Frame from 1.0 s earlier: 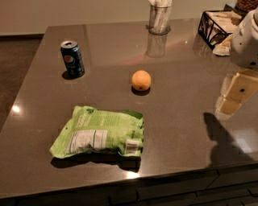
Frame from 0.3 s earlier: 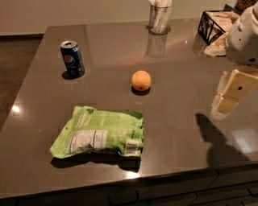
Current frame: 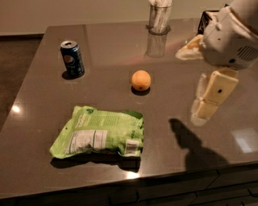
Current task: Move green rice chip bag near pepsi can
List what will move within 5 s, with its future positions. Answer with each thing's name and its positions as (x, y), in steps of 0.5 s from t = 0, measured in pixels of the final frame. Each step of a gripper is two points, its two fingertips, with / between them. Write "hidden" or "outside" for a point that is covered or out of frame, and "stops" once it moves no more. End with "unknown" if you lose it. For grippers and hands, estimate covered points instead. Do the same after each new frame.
green rice chip bag: (101, 133) (101, 133) (101, 133) (101, 133) (100, 132) (99, 130) (97, 121) (90, 108) (80, 95) (74, 91) (70, 91)
robot gripper: (197, 122)/(177, 56) (162, 138)/(145, 66) (129, 150)/(121, 78) (120, 153)/(118, 91) (116, 156)/(119, 100) (116, 157)/(119, 106) (112, 141)/(116, 104) (104, 121)/(110, 98) (90, 107)/(97, 89) (80, 102)/(89, 84) (74, 102)/(85, 84)

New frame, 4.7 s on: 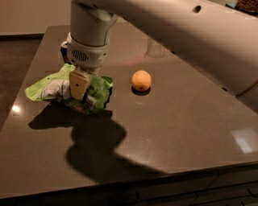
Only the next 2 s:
green rice chip bag: (73, 90) (69, 92) (67, 94) (66, 95) (66, 96)
robot gripper: (78, 101)/(87, 83) (72, 102)/(83, 84) (69, 104)/(80, 86) (67, 105)/(78, 87) (67, 105)/(78, 87)

